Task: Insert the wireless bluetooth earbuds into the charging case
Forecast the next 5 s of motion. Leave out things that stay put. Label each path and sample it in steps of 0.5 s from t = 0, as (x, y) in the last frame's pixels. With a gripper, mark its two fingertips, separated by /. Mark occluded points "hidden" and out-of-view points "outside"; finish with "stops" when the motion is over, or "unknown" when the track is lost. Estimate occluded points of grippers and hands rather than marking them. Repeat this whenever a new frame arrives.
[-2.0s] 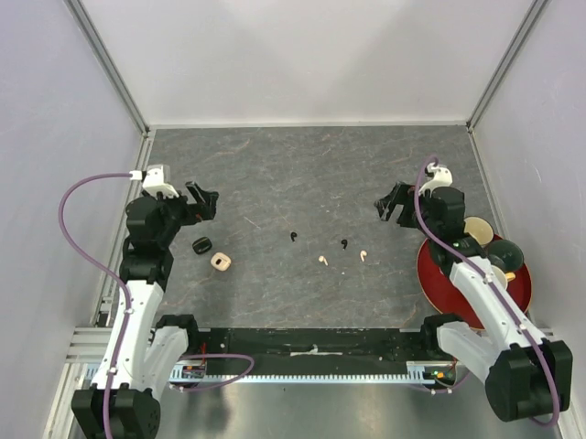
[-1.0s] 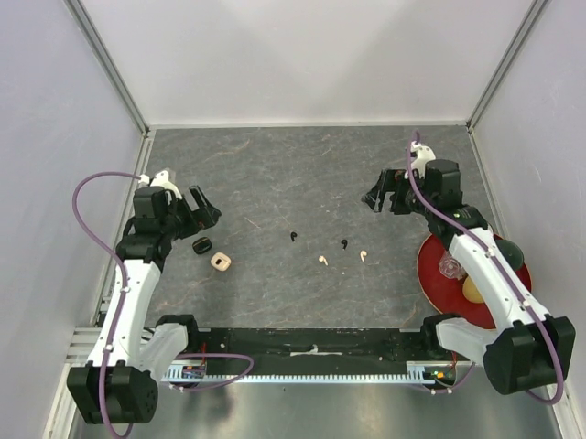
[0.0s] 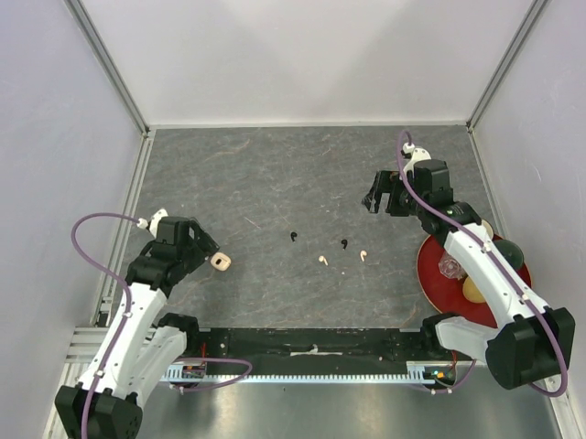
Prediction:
robot's left gripper: (191, 265)/(214, 245) (198, 268)/(221, 248) (206, 266)/(226, 248) (208, 268)/(225, 253) (208, 268)/(224, 255) (210, 265)/(222, 254) (211, 264)/(223, 254) (213, 262)/(225, 252) (210, 263)/(227, 251) (210, 264)/(228, 255) (213, 263)/(225, 257)

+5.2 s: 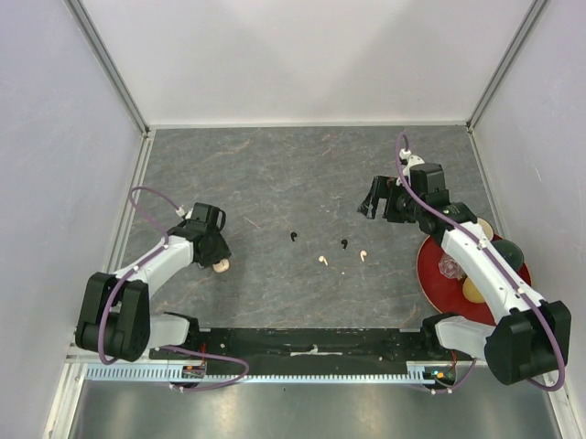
cream charging case: (220, 263) (242, 236) (266, 220) (274, 217) (277, 216) (279, 216) (279, 216) (280, 215) (287, 210) (314, 193) (315, 199)
robot's left gripper: (213, 263)/(226, 256) (236, 232)/(244, 222) (264, 221)/(271, 210) (272, 219)/(278, 208) (273, 220)/(280, 208) (275, 217)/(281, 206) (275, 217)/(282, 206) (276, 217)/(283, 205) (276, 220)/(287, 202) (252, 199)/(272, 194) (293, 211)/(296, 226)
robot's right gripper: (360, 209)/(386, 212) (334, 222)/(355, 223) (304, 231)/(324, 228) (288, 233)/(308, 227) (273, 226)/(288, 220) (272, 224)/(282, 221) (275, 217)/(285, 214) (277, 216)/(284, 214) (278, 219)/(284, 217) (315, 195)/(319, 193) (316, 213)/(318, 211)

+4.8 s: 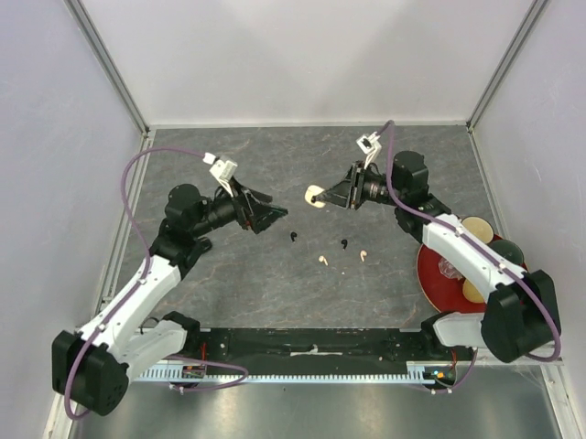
cream charging case: (315, 196) (316, 202) (316, 209) (317, 213) (318, 214) (318, 213) (318, 212) (312, 207) stops
robot's left gripper: (273, 198)/(286, 210) (296, 212)/(297, 228) (313, 218)/(315, 230) (315, 213)/(316, 220) (317, 213)/(318, 218) (319, 214)/(320, 218) (320, 215)/(321, 218) (307, 203)/(310, 209) (306, 202)/(309, 208) (309, 200)/(312, 206) (312, 201)/(316, 207)
robot's right gripper: (318, 198)/(321, 196) (317, 213)/(318, 211) (319, 212)/(320, 210) (321, 214)/(321, 212) (321, 214)/(321, 212) (320, 215)/(321, 212) (316, 211)/(322, 204) (323, 197)/(330, 210) (324, 184)/(322, 205) (322, 187)/(320, 209) (318, 189)/(315, 209)

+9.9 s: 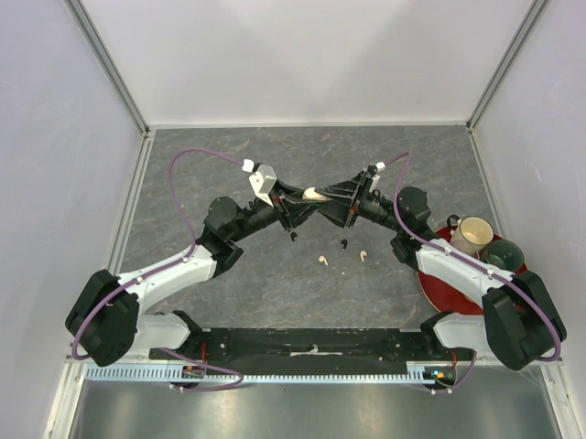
cream charging case: (314, 197) (314, 198) (306, 207) (306, 209) (308, 211) (308, 211) (306, 212) (299, 213) (287, 219) (280, 223) (281, 223)
robot's left gripper: (321, 195)/(324, 200) (321, 196)/(324, 202) (313, 204)/(316, 211) (314, 205)/(316, 213) (317, 209)/(319, 217) (317, 208)/(319, 216) (315, 214)/(317, 223) (310, 215)/(312, 223) (295, 220)/(298, 229) (288, 223)/(291, 232) (288, 223)/(292, 231)
robot's right gripper: (316, 191)/(312, 204) (316, 192)/(312, 207) (316, 191)/(324, 197) (320, 213)/(333, 203) (318, 212)/(333, 203) (316, 209)/(331, 203) (311, 199)/(325, 194) (325, 185)/(340, 179) (354, 211)/(377, 216) (360, 244)/(376, 247) (360, 250)/(372, 253)

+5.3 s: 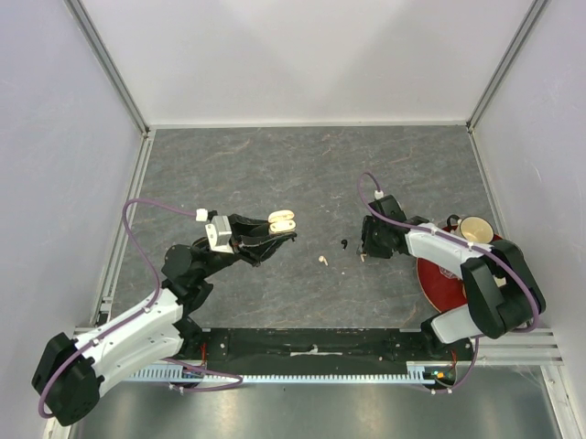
cream earbud: (363, 255) (363, 255) (363, 255) (363, 255) (363, 255) (361, 257) (356, 258) (340, 261) (333, 225) (327, 193) (322, 194)
robot's right gripper: (359, 251)/(371, 254) (359, 249)/(369, 251) (360, 249)/(368, 251) (361, 249)/(368, 251) (360, 250)/(368, 252) (361, 252)/(365, 253) (357, 252)/(361, 253) (339, 258)/(342, 258) (335, 219)/(338, 219) (330, 185)/(332, 186) (314, 195)/(316, 194)

